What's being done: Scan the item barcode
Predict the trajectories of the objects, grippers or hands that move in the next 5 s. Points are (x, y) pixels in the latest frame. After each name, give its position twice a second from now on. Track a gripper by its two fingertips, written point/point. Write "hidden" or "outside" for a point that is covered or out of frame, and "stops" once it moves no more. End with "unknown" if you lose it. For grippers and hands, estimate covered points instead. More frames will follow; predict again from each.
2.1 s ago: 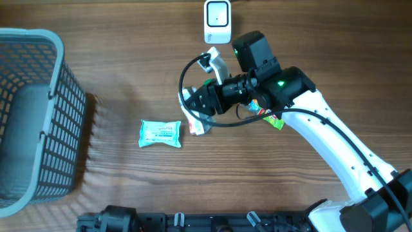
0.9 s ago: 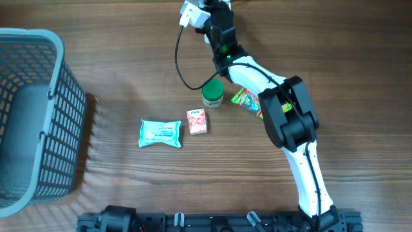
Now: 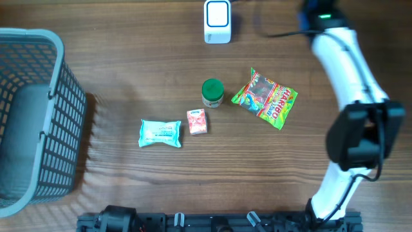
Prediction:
green Haribo candy bag: (265, 99) (265, 99) (265, 99) (255, 99) (239, 100) (224, 101) (246, 106) (283, 114) (284, 116) (256, 119) (227, 112)
robot's right gripper: outside (411, 76)/outside (283, 60)/(310, 52) (255, 102)/(272, 84) (256, 111)/(256, 111) (225, 110)/(226, 111) (259, 103)/(260, 104) (269, 96)/(300, 104) (268, 116)/(297, 111) (269, 121)/(270, 121) (212, 111)/(213, 112)

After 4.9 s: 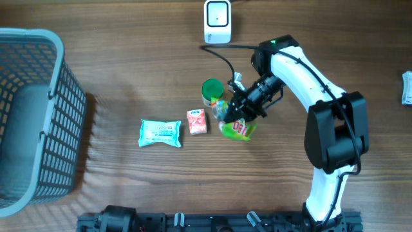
green Haribo candy bag: (232, 121) (211, 89) (200, 70) (186, 69) (172, 68) (165, 62) (184, 35) (200, 13) (201, 12) (381, 63) (382, 93)
robot's right gripper: (224, 125)/(225, 125) (204, 90)/(204, 91) (193, 72)/(193, 73) (150, 82)/(150, 81) (155, 81)/(155, 80) (159, 73)/(159, 73) (198, 19)/(198, 19) (206, 7)/(206, 7) (208, 2)/(208, 3) (399, 57)/(399, 57) (376, 46)/(397, 75)

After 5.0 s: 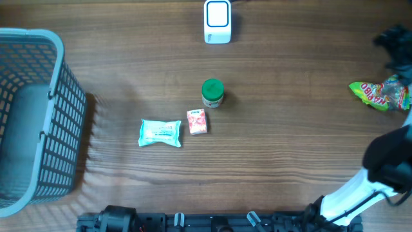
small jar with green lid: (212, 93) (212, 93) (212, 93) (212, 93) (217, 103) (239, 101) (239, 93) (242, 60) hidden hidden hidden
robot's right gripper: (376, 46)/(397, 75) (209, 58)/(227, 89) (198, 74)/(216, 99) (206, 87)/(220, 105) (211, 100)/(227, 111) (225, 98)/(243, 109) (224, 90)/(243, 100) (227, 69)/(252, 73) (218, 4)/(240, 8) (213, 2)/(232, 2) outside/(305, 3)

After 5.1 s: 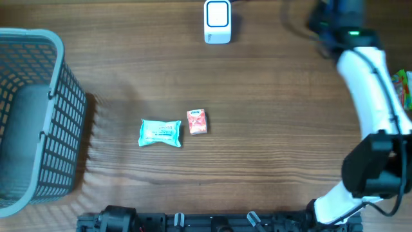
small pink tissue pack: (197, 122) (197, 122) (197, 122) (197, 122) (197, 122) (196, 123) (202, 116) (204, 105) (209, 68) hidden hidden
robot's right gripper: (321, 14)/(343, 23) outside outside (238, 59)/(269, 75) (189, 98)/(211, 106) (195, 111)/(212, 118) (208, 122)/(208, 122) (199, 94)/(199, 94) (212, 87)/(213, 87) (218, 0)/outside (222, 0)/outside

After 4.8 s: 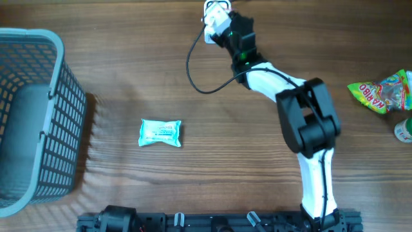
teal wipes pack: (160, 133) (160, 133) (160, 133) (160, 133) (160, 133) (160, 133) (163, 135) (166, 136) (179, 112) (198, 71) (217, 31)
robot's right gripper: (218, 11)/(219, 10) outside (386, 43)/(388, 42) (271, 62)/(293, 65) (168, 143)/(173, 110) (166, 142)/(168, 114) (159, 144)/(160, 127) (172, 150)/(172, 148) (164, 133)/(165, 132) (164, 139)/(165, 138) (203, 30)/(206, 28)

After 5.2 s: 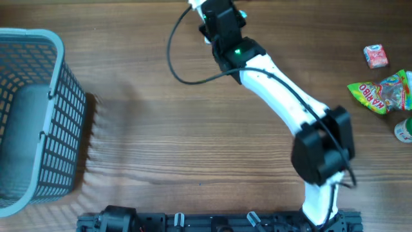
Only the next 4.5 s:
teal wipes pack: (225, 14) (229, 18) (273, 28) (362, 44) (350, 53) stops
robot's right gripper: (219, 8)/(222, 6) (217, 13)/(219, 11) (260, 22)/(263, 20) (358, 44)/(362, 44) (344, 16)/(372, 30) (322, 42)/(364, 39) (350, 144)/(411, 127) (336, 141)/(397, 126) (300, 118)/(342, 107) (298, 118)/(331, 117)

